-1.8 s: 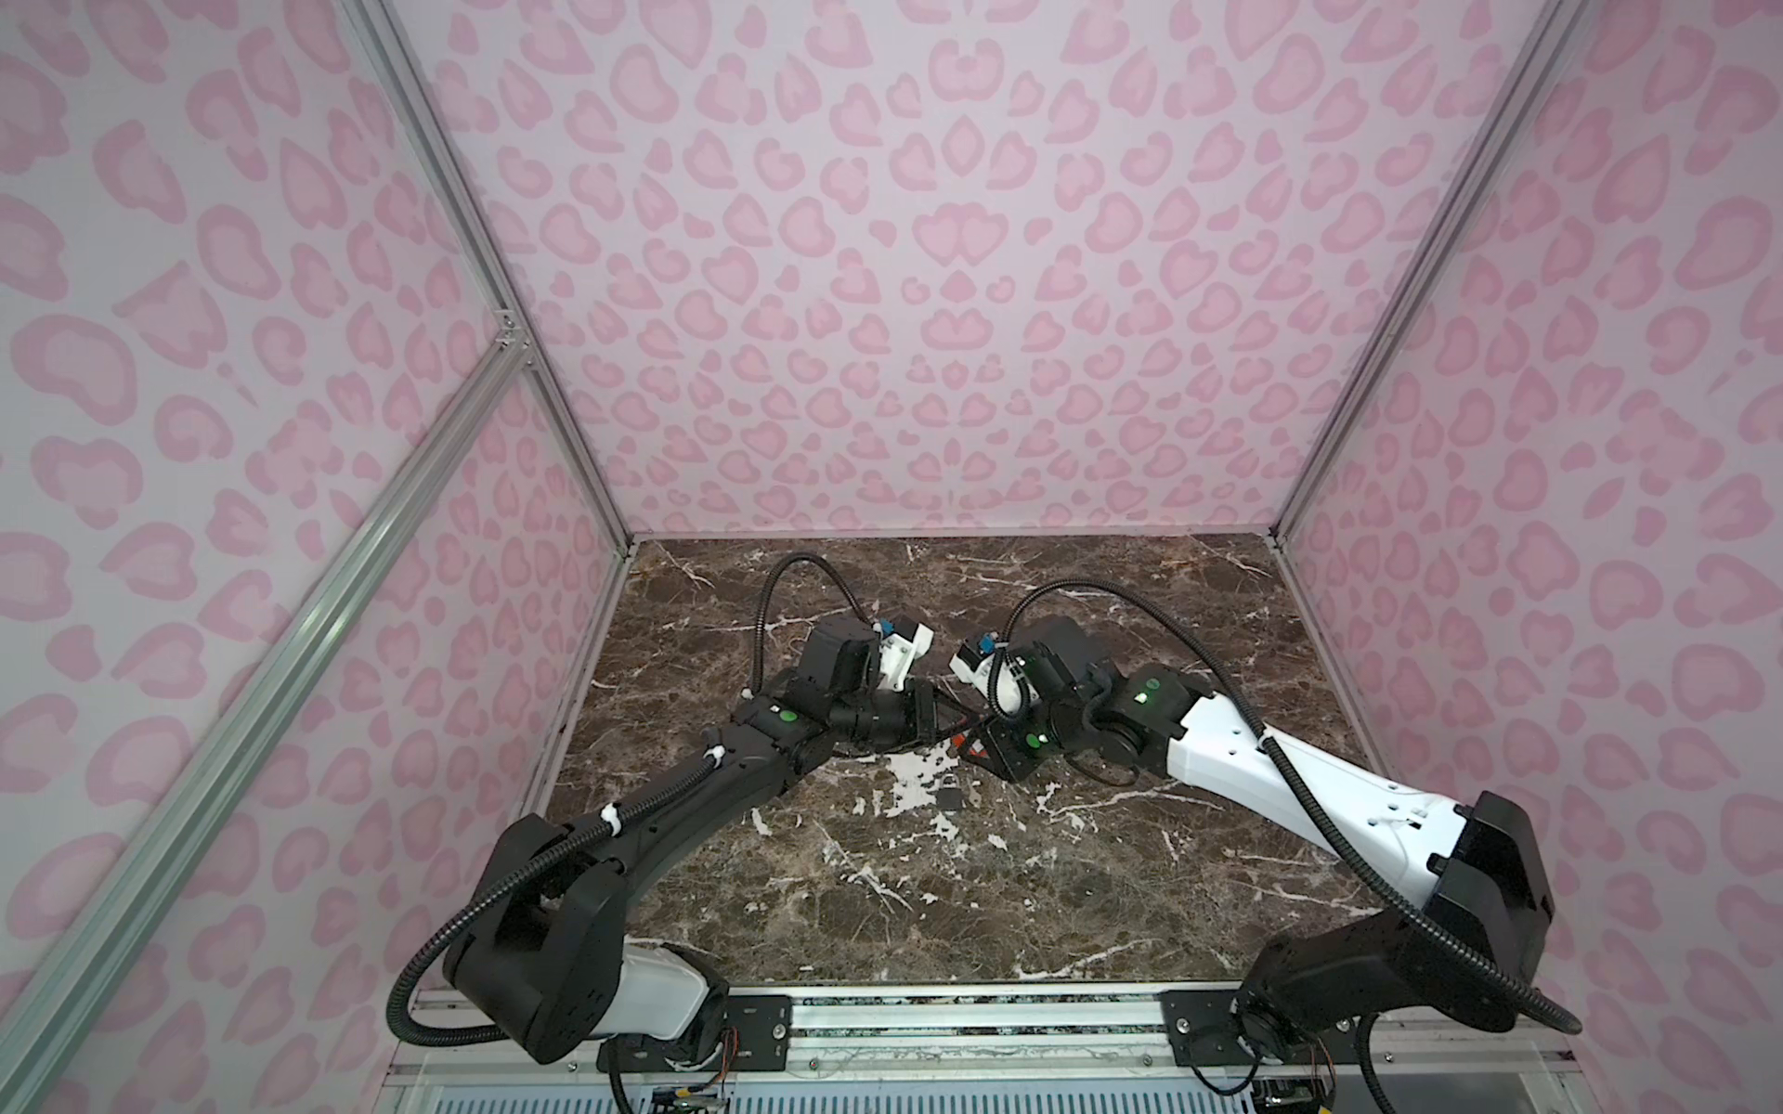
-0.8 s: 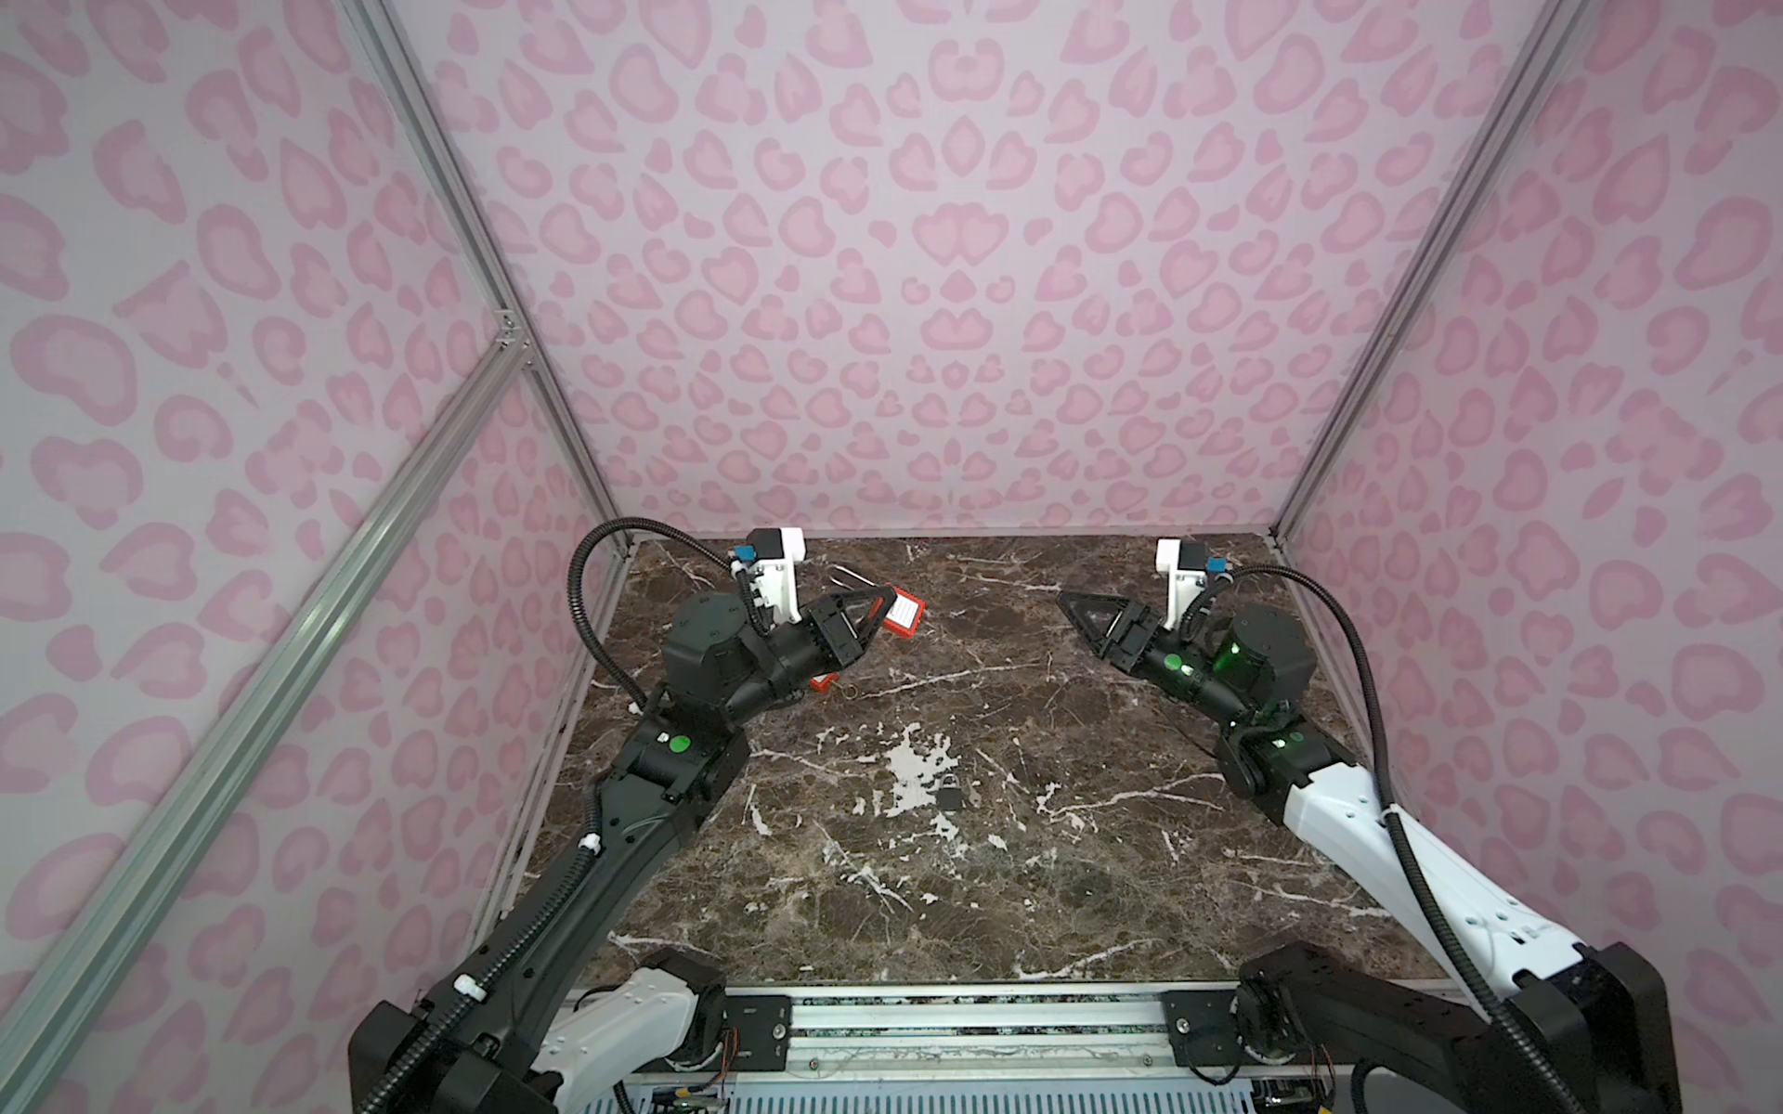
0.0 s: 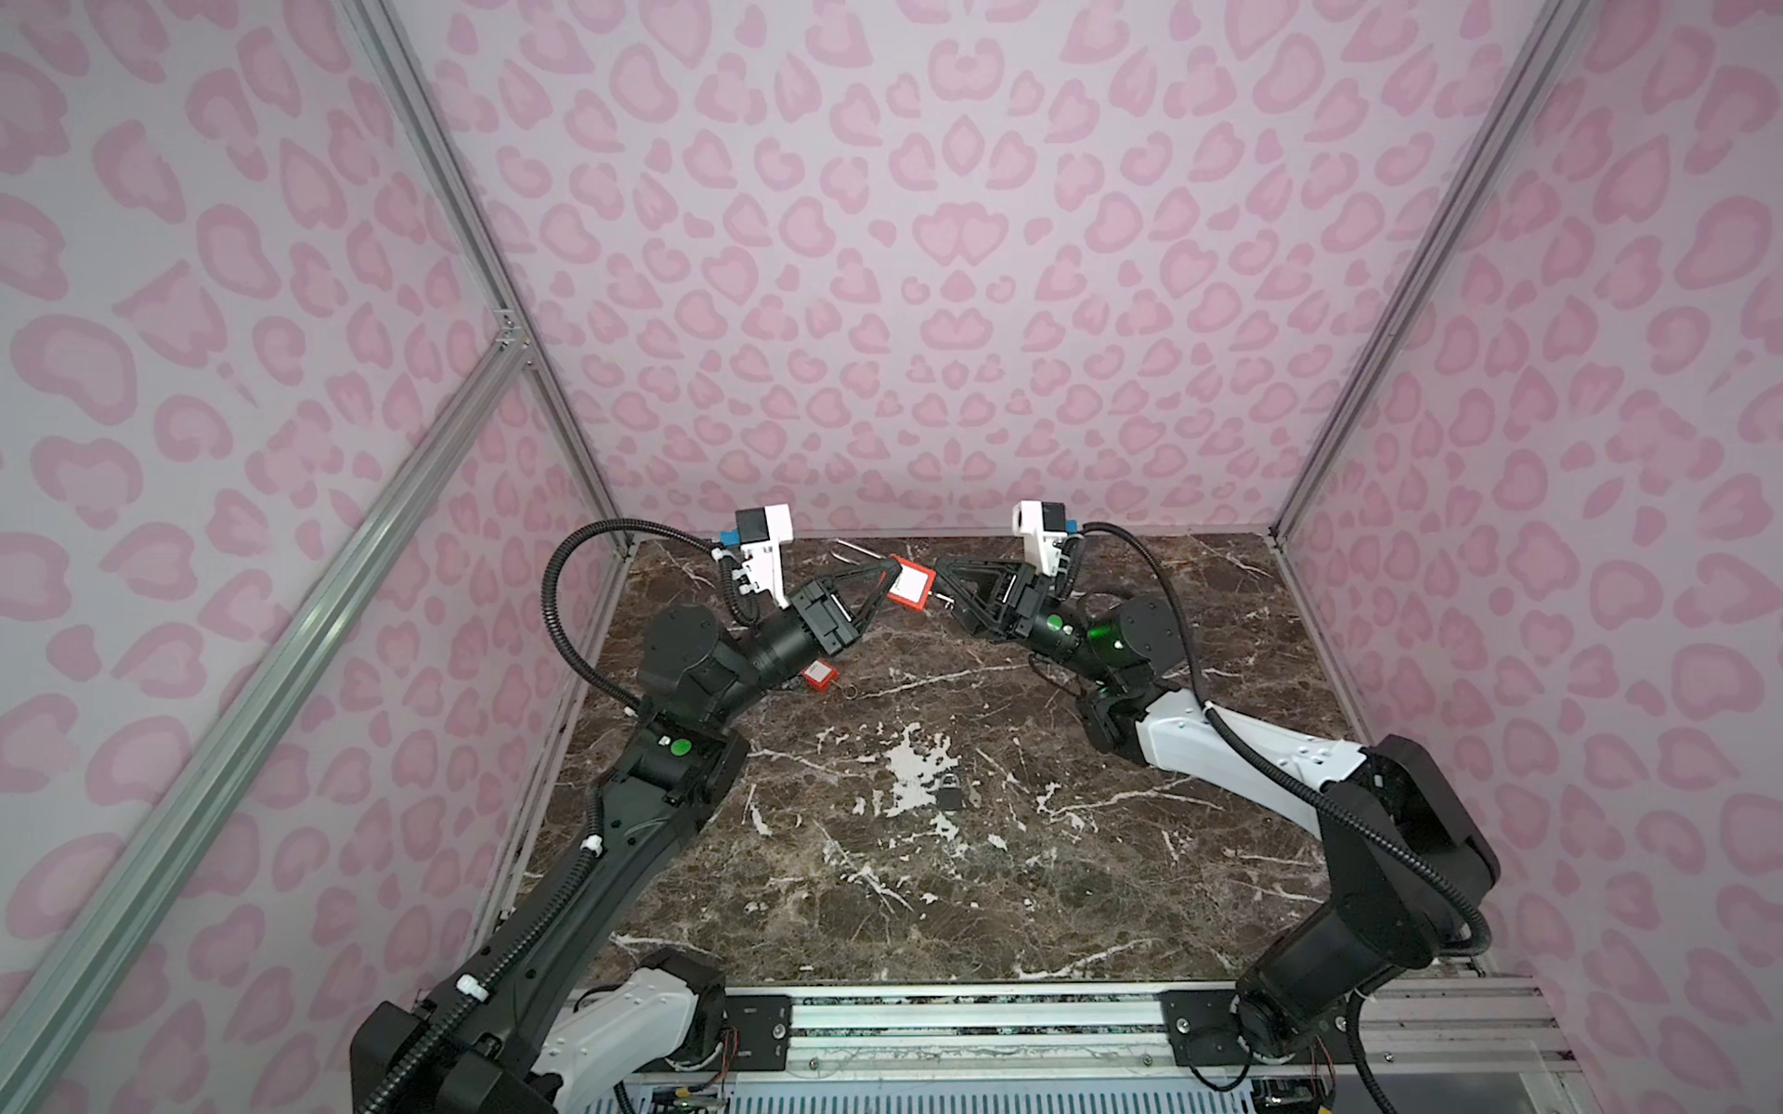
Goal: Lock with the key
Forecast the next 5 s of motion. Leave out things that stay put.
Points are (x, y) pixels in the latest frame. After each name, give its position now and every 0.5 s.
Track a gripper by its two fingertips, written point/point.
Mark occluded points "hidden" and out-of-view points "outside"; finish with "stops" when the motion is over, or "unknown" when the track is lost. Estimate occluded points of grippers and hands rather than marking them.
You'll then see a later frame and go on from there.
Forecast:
robot's left gripper: (893, 567)/(897, 565) (884, 563)/(888, 561) (882, 570)/(886, 568) (877, 572)/(885, 567) (856, 570)/(871, 560) (856, 555)/(867, 547) (861, 555)/(866, 551) (863, 557)/(864, 556) (864, 561)/(865, 560) (876, 576)/(880, 571) (891, 589)/(899, 582)
robot's right gripper: (938, 562)/(925, 571) (922, 573)/(909, 581) (901, 579)/(893, 584) (898, 581)/(895, 583) (946, 569)/(943, 572) (950, 580)/(947, 583) (940, 580)/(938, 583) (940, 581)/(937, 583) (937, 579)/(934, 581) (926, 579)/(924, 582) (917, 584)/(914, 587)

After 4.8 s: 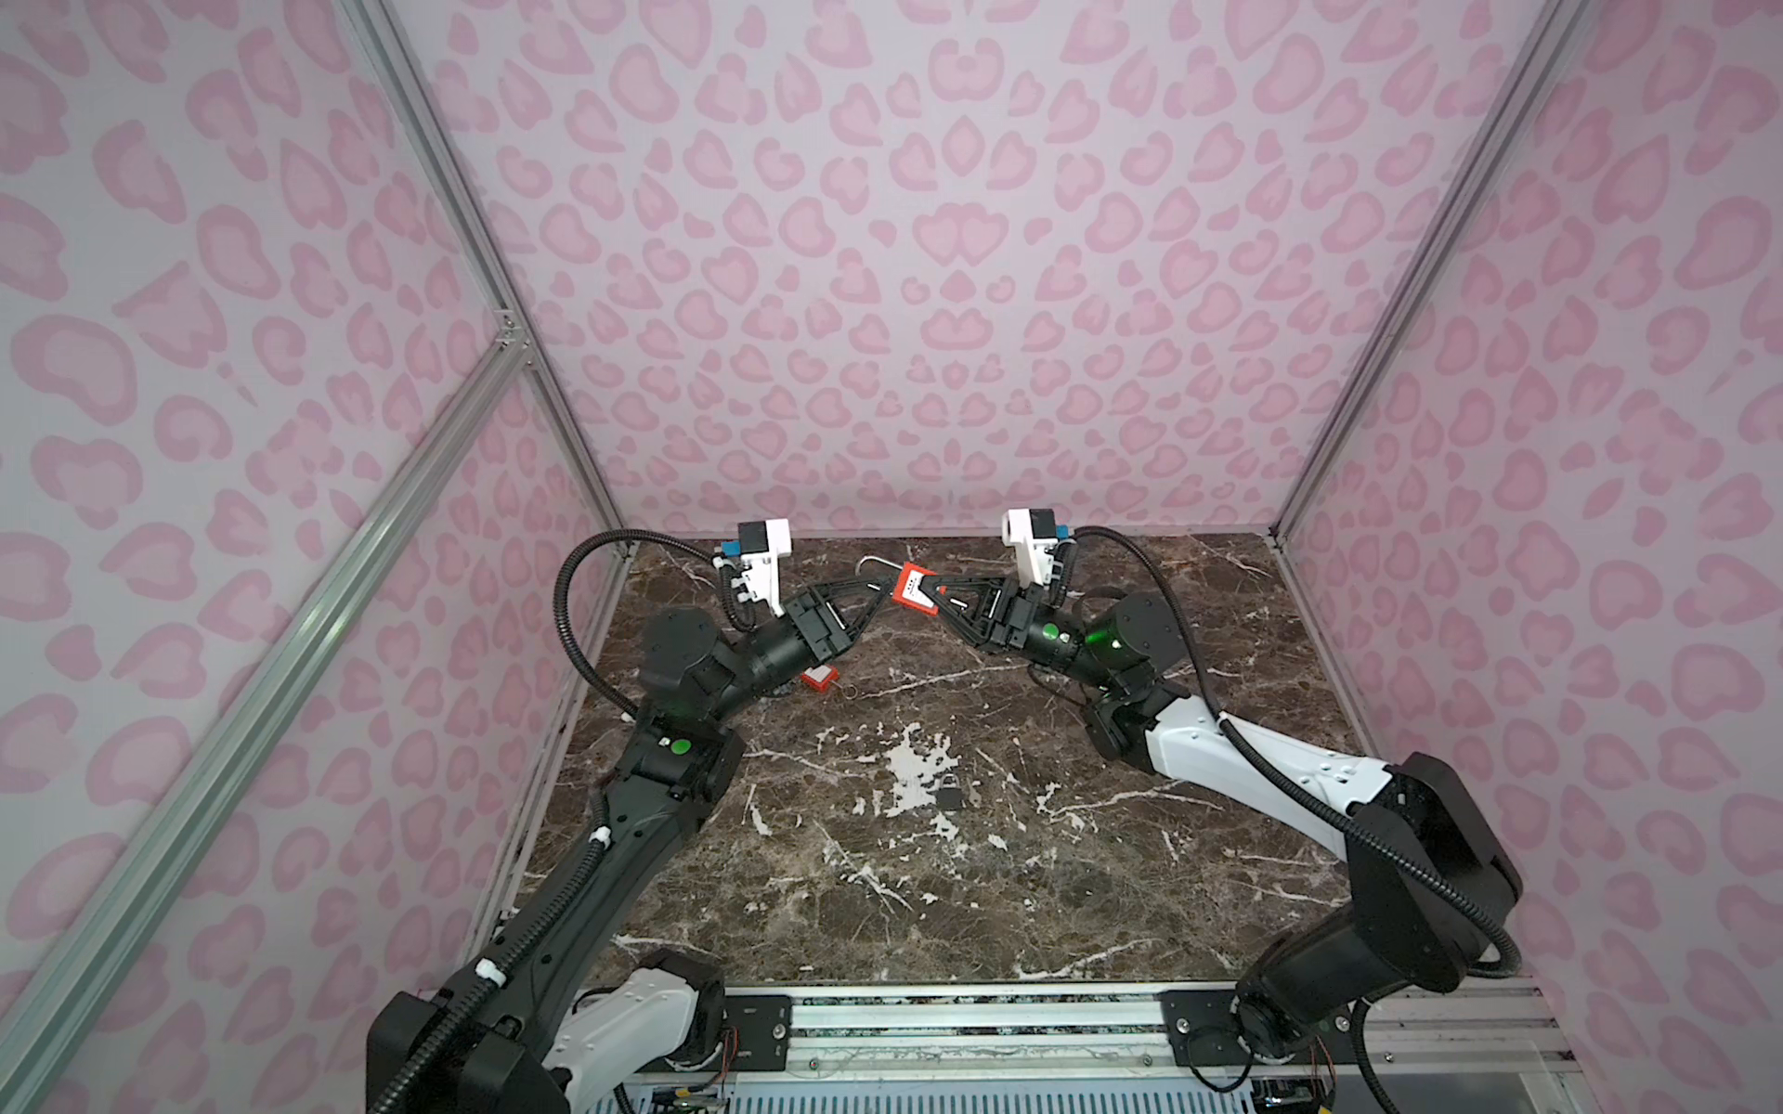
red padlock: (908, 585) (908, 588) (908, 593) (910, 592) (911, 590) (911, 588) (911, 590) (904, 587) (896, 583) (885, 577) (939, 652)
small metal key: (950, 604) (948, 609) (947, 615) (947, 614) (947, 612) (947, 610) (947, 613) (942, 609) (938, 605) (933, 602) (1010, 619)
robot's right gripper: (923, 582)/(920, 585) (913, 585)/(911, 587) (938, 582)/(931, 591) (946, 600)/(940, 608) (944, 608)/(940, 613) (943, 611)/(941, 613) (944, 612)/(943, 612) (948, 612)/(948, 612) (956, 622)/(956, 621) (952, 616)/(951, 616) (1022, 611)/(1022, 612)

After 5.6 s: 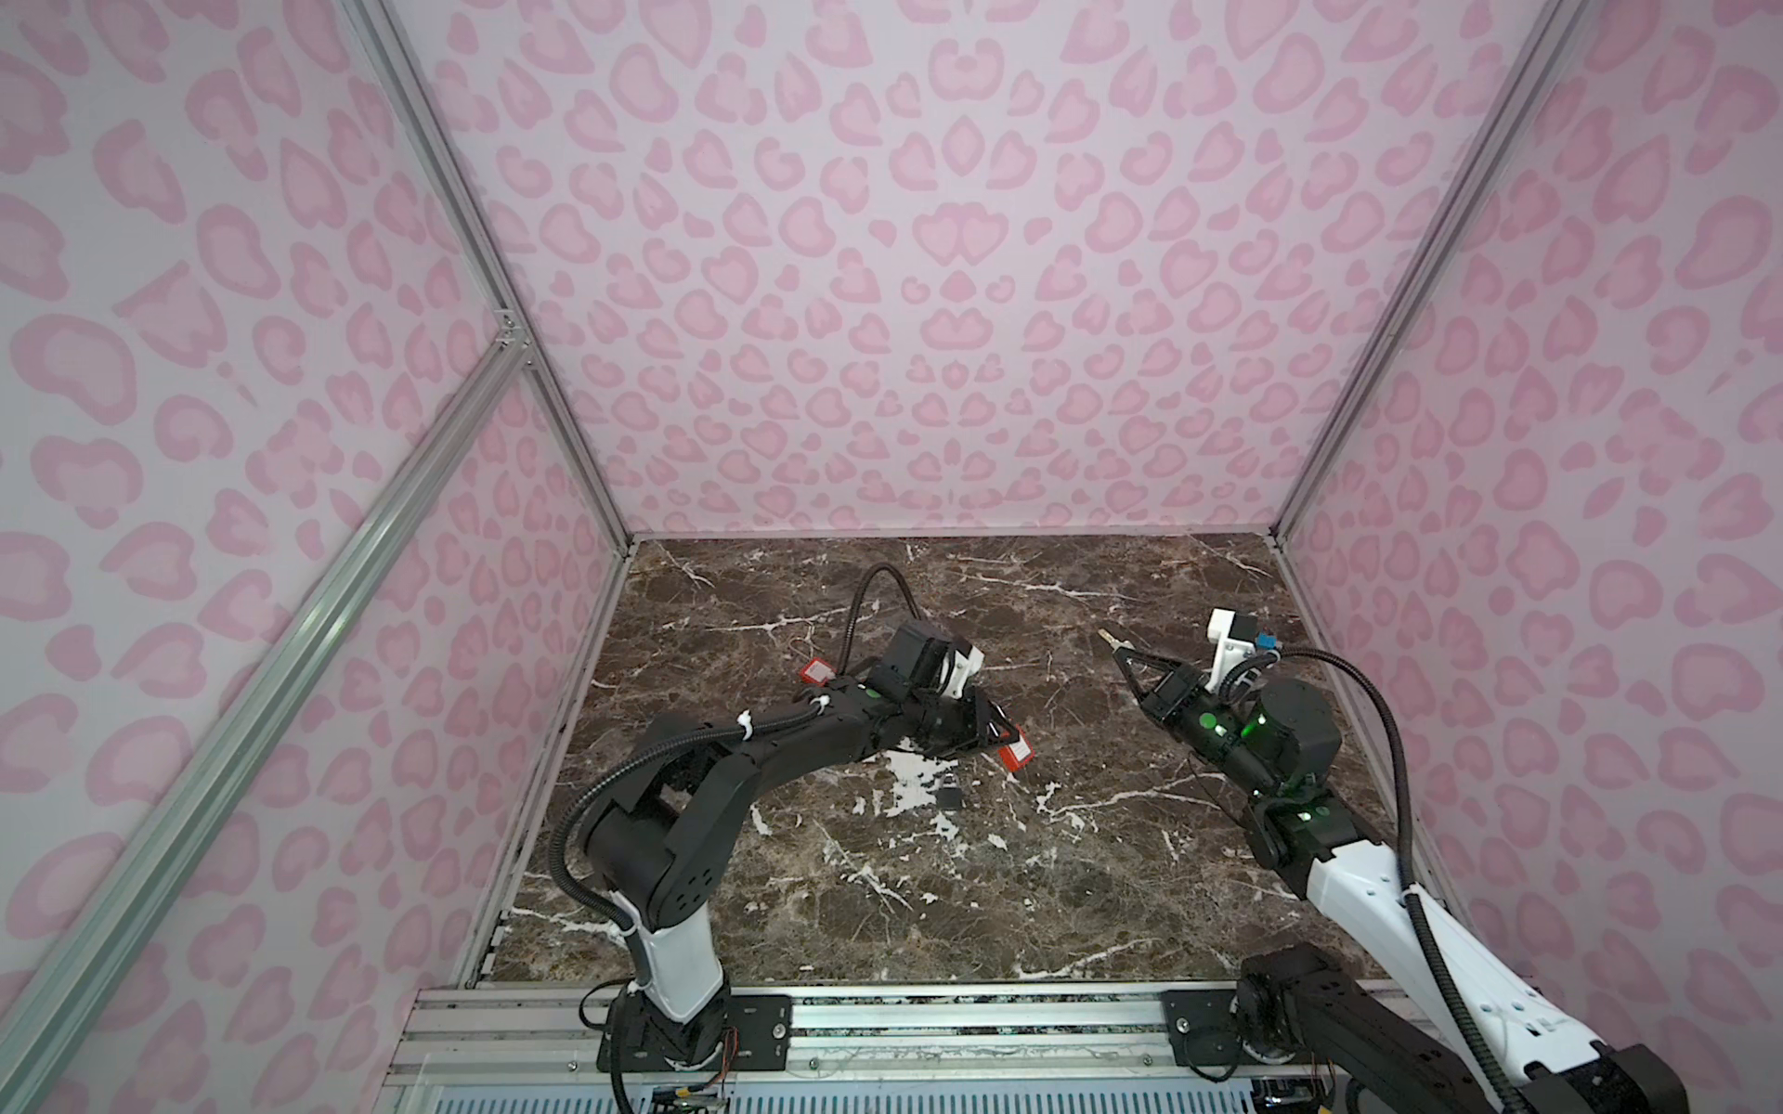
red padlock: (1011, 749) (1015, 775) stops
small metal key: (1109, 641) (1114, 645) (1118, 648) (1120, 646) (1125, 645) (1127, 663) (1098, 713) (1066, 753) (1048, 774) stops
robot's left gripper: (1008, 741)/(1017, 737) (1014, 784)/(1024, 781) (1012, 785)/(1023, 783) (1006, 783)/(1022, 780) (1000, 779)/(1025, 774) (989, 755)/(1020, 751) (970, 716)/(1002, 711) (929, 721)/(959, 711) stops
robot's right gripper: (1117, 652)/(1117, 653) (1124, 657)/(1124, 657) (1124, 659)/(1125, 659) (1127, 658)/(1127, 659) (1129, 658)/(1130, 659) (1140, 659)/(1140, 660) (1091, 724)/(1092, 724) (1054, 760)/(1055, 761) (1056, 779)/(1057, 780) (1043, 782)/(1043, 783) (1040, 782)/(1051, 799)

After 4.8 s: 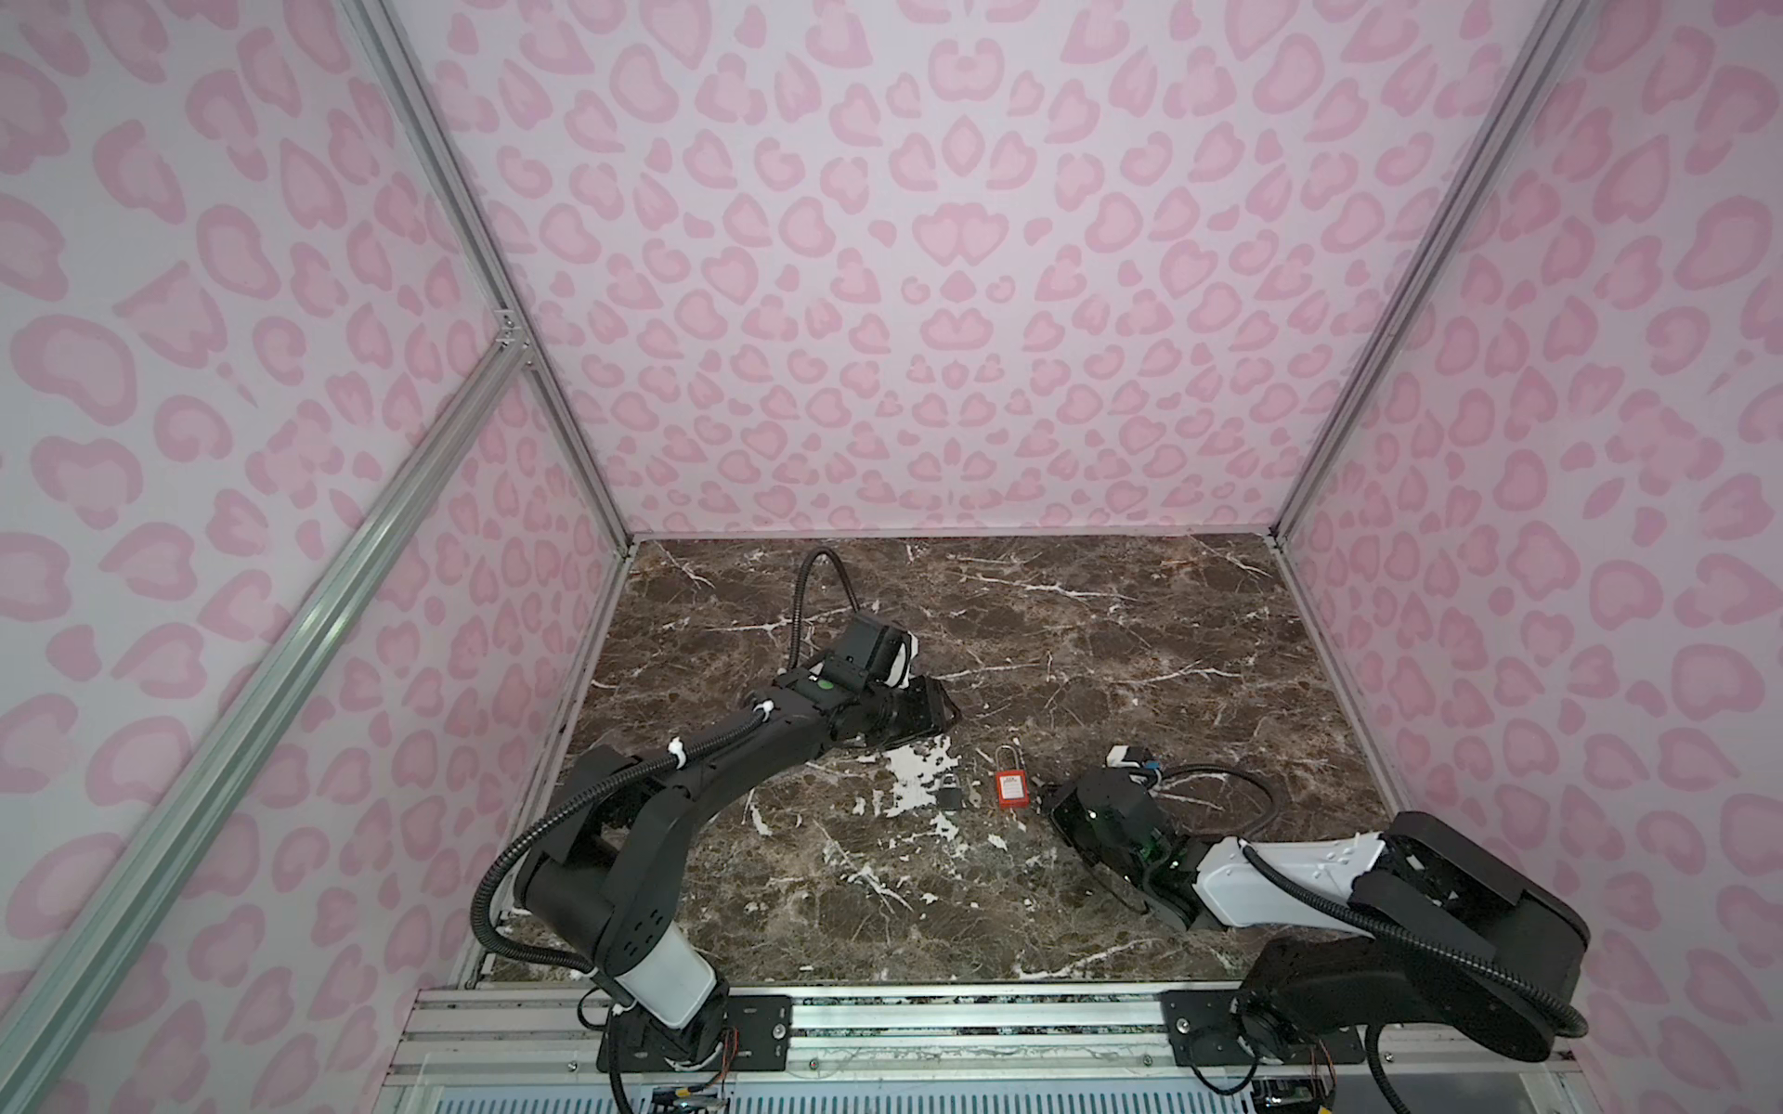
robot's left gripper: (931, 726)/(960, 716) (927, 721)/(956, 712) (924, 720)/(953, 711) (921, 722)/(951, 713) (917, 728)/(947, 718) (905, 721)/(934, 711) (905, 722)/(934, 712) (903, 726)/(933, 716) (847, 697)/(882, 689) (797, 666)/(836, 662) (795, 656)/(838, 651)
robot's right gripper: (1043, 791)/(1044, 791) (1048, 773)/(1068, 802) (1100, 763)/(1122, 799) (1064, 771)/(1088, 802) (1045, 772)/(1067, 801) (1082, 765)/(1104, 798) (1062, 760)/(1082, 792) (1037, 763)/(1056, 794) (1077, 722)/(1097, 752) stops

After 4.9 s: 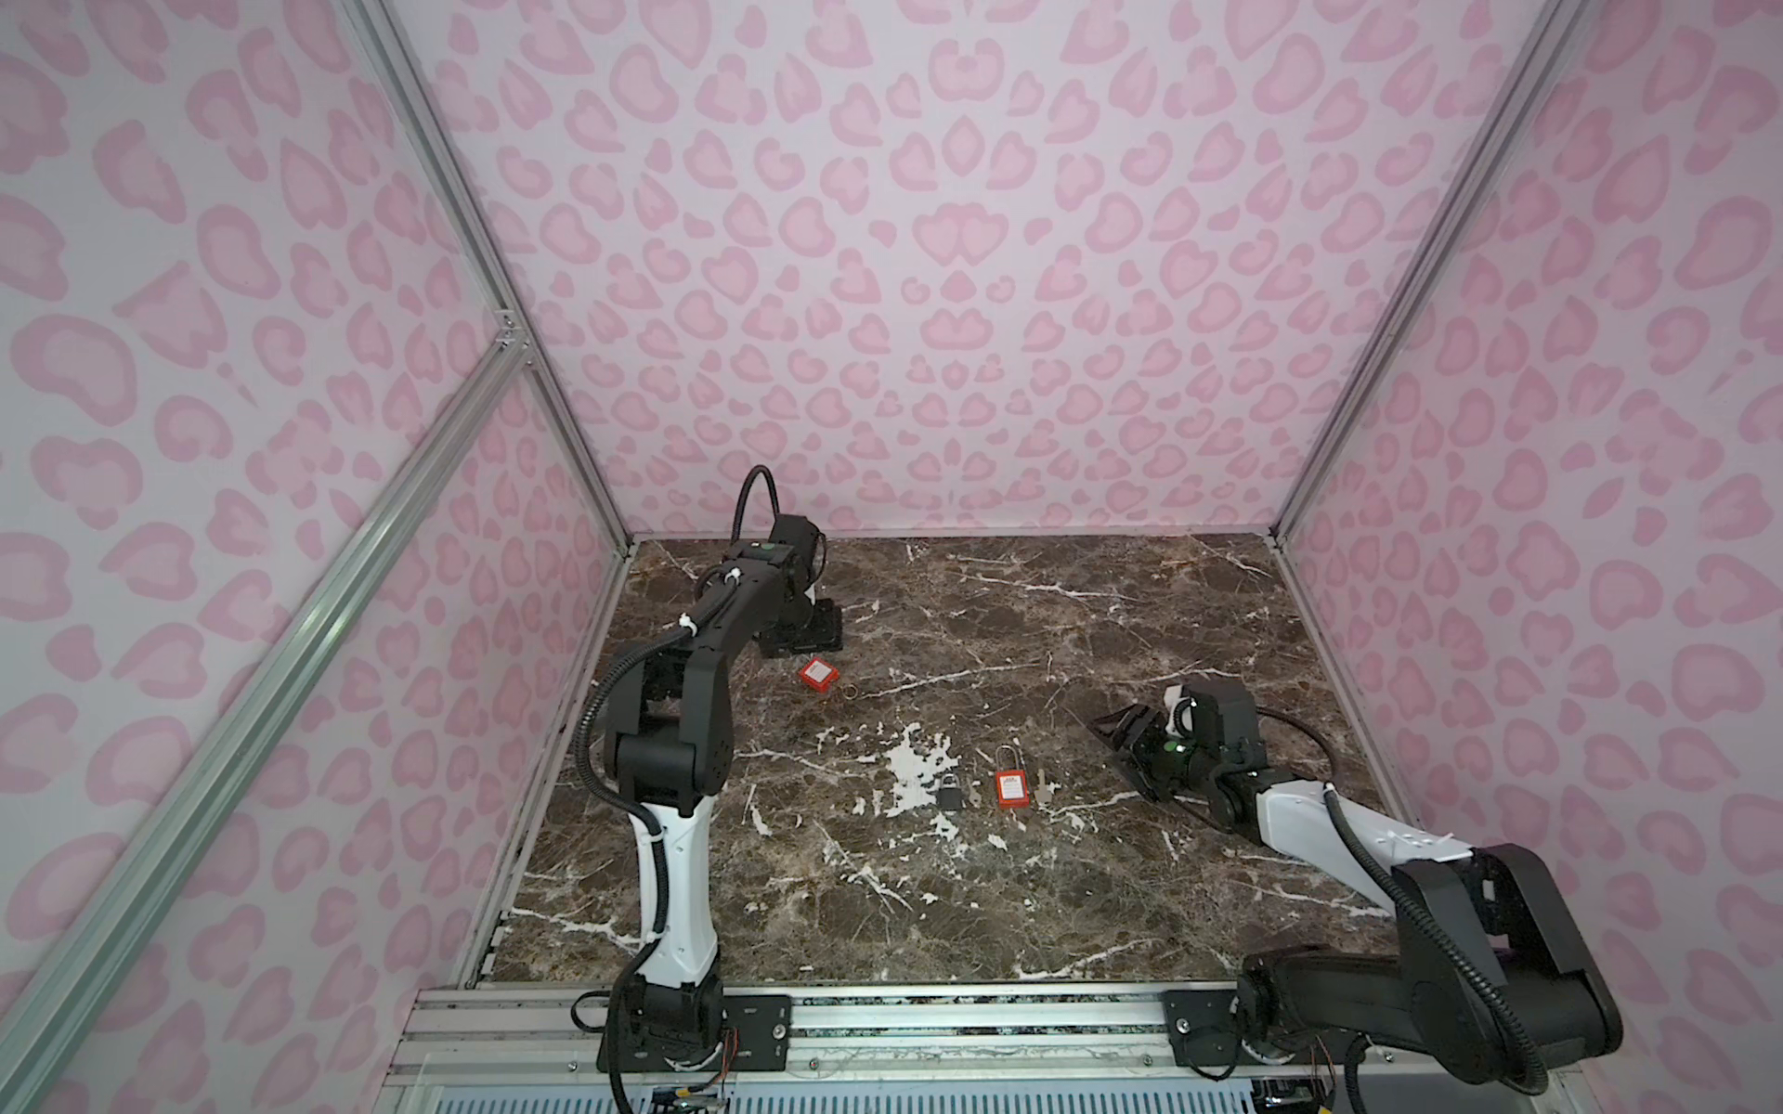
red padlock: (819, 674) (819, 674) (839, 682) (852, 680) (855, 685) (853, 696) stops
robot's left gripper: (792, 653)/(836, 648) (804, 668)/(846, 663) (826, 688)/(866, 678) (838, 668)/(877, 656) (862, 664)/(899, 650) (871, 678)/(909, 665) (808, 656)/(847, 636) (769, 710)/(805, 683) stops
robot's right gripper: (1091, 725)/(1111, 757) (1089, 711)/(1108, 743) (1057, 698)/(1082, 721) (977, 683)/(1006, 693) (984, 688)/(1011, 697) (965, 700)/(992, 702) (902, 729)/(931, 705) (869, 727)/(892, 697) (858, 729)/(875, 700) (845, 720)/(859, 696) (846, 717)/(857, 699)

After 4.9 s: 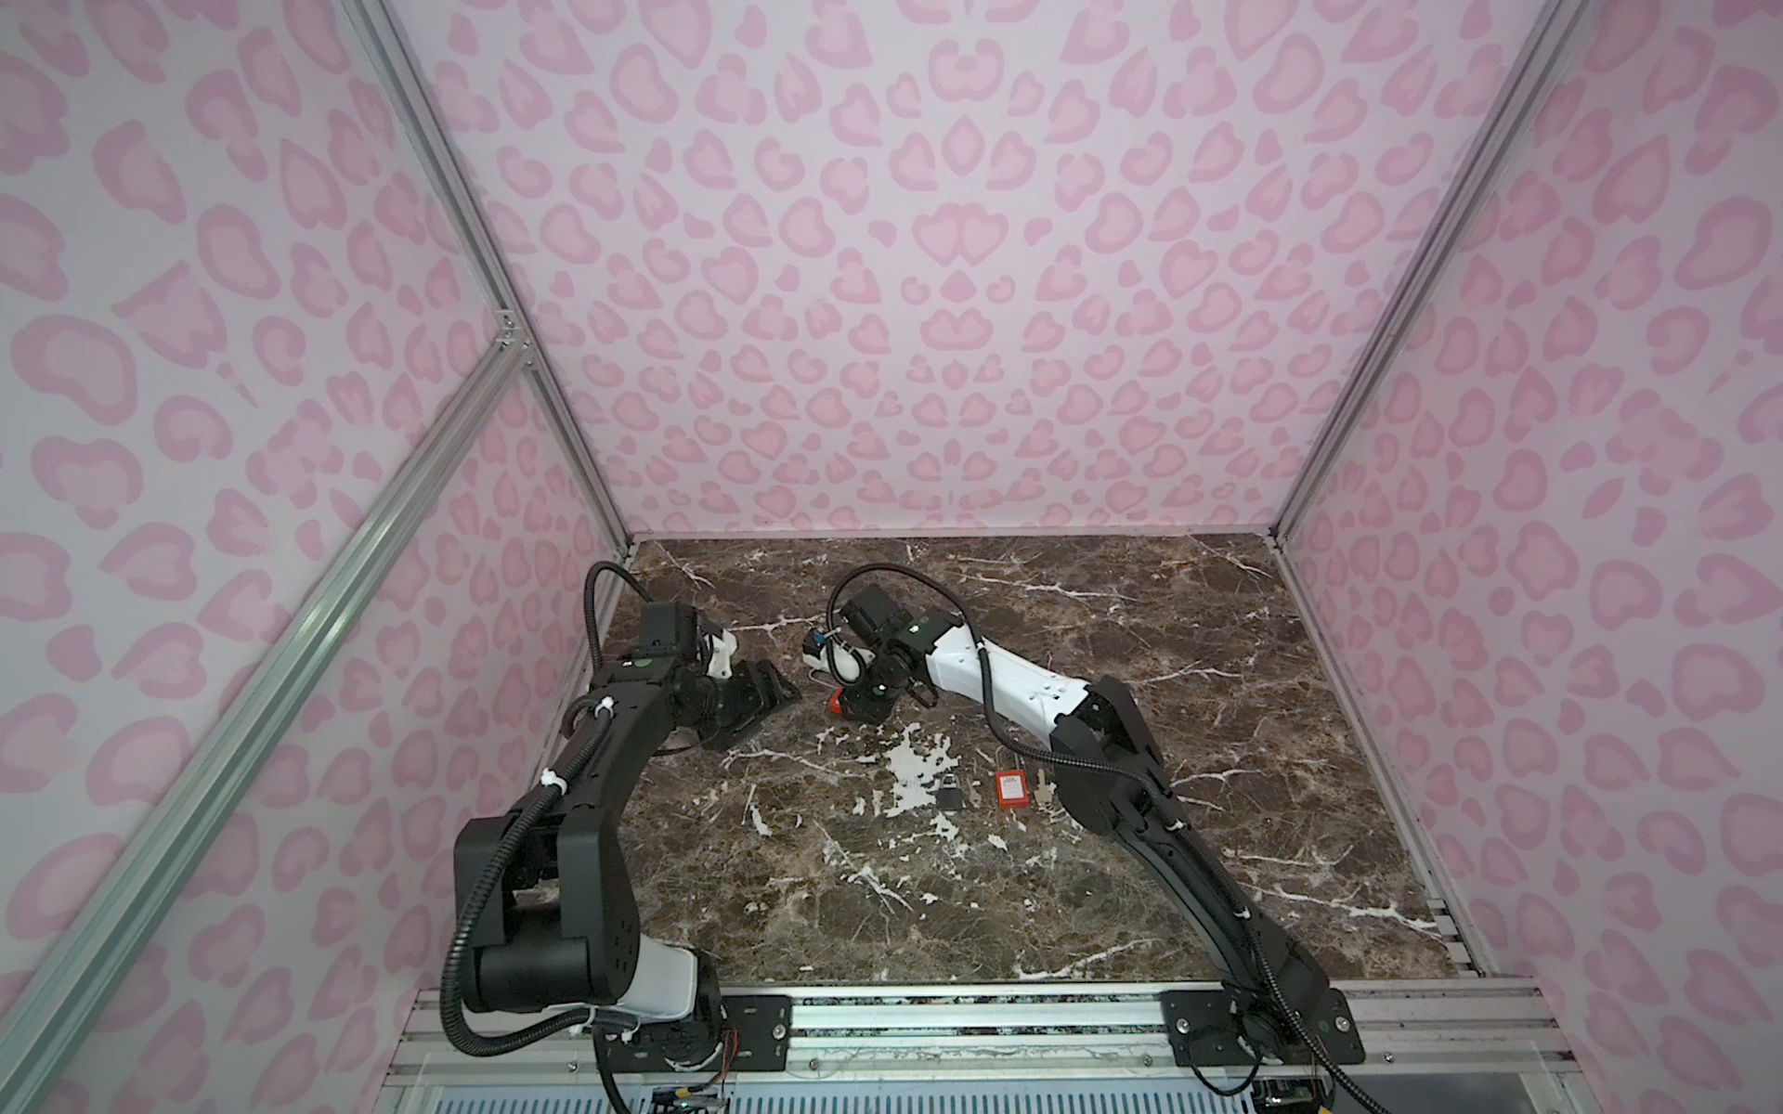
red padlock: (844, 705) (878, 693) (969, 705) (985, 697) (991, 691) (985, 678) (960, 617) (927, 572) (912, 555) stops
robot's left gripper: (763, 723)/(799, 696) (792, 718)/(829, 694) (883, 703)/(916, 681) (964, 691)/(994, 671) (988, 685)/(1003, 674) (991, 682)/(999, 676) (967, 595)/(975, 592) (932, 548)/(937, 545) (922, 538)/(926, 535) stops
robot's right gripper: (845, 717)/(855, 698) (875, 707)/(888, 690) (964, 717)/(979, 704) (980, 698)/(996, 688) (976, 700)/(992, 690) (976, 700)/(1005, 681) (1039, 623)/(1066, 623) (1003, 565)/(1009, 575) (963, 557)/(962, 562) (939, 553)/(933, 556) (923, 554)/(920, 557)

